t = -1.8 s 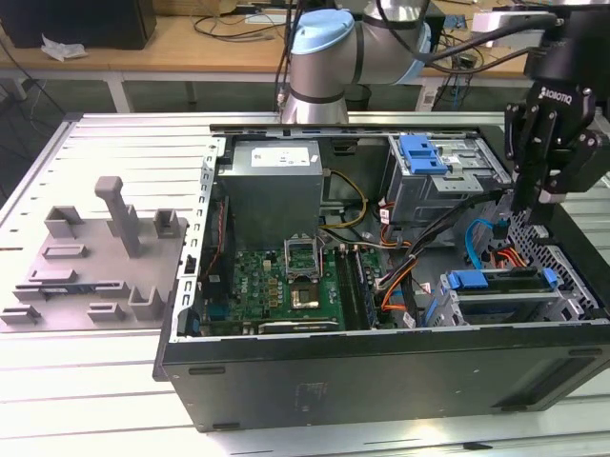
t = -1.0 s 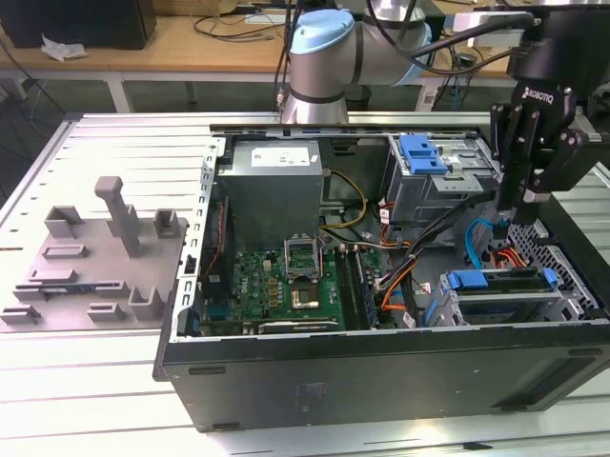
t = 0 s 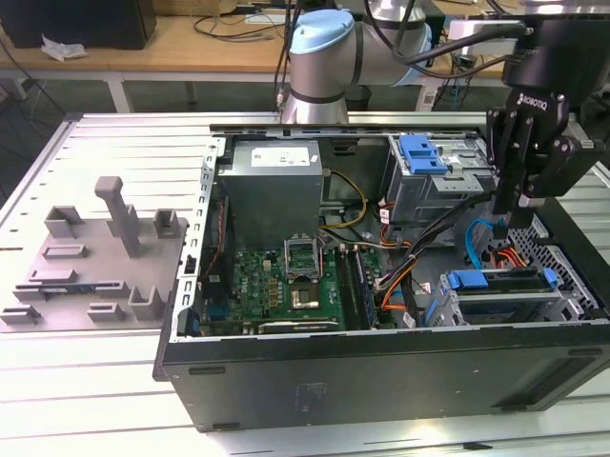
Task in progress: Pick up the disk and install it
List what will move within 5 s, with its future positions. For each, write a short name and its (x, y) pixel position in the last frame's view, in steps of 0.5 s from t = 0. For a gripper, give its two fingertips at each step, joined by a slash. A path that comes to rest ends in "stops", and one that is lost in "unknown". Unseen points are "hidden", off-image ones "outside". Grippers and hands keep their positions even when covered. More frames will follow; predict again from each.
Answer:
gripper: (504, 214)/(518, 226) (502, 215)/(515, 228) (501, 216)/(513, 229) (499, 217)/(512, 230) (499, 218)/(511, 231) (499, 220)/(511, 233) (500, 229)/(508, 238) stops

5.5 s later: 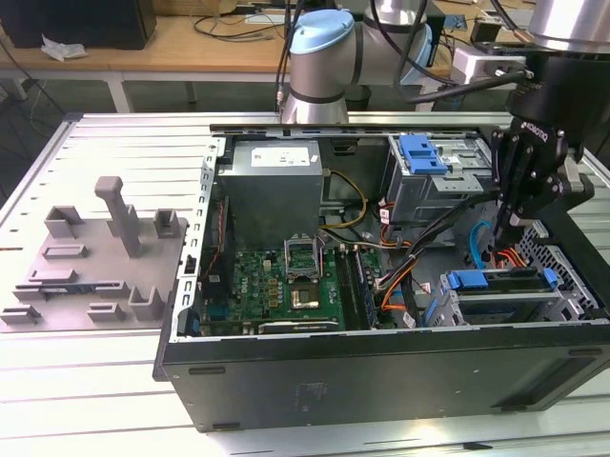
gripper: (505, 236)/(507, 239) (509, 239)/(511, 243) (512, 242)/(514, 246) (512, 242)/(515, 246) (513, 243)/(516, 247) (514, 245)/(517, 249) (515, 247)/(518, 251) stops

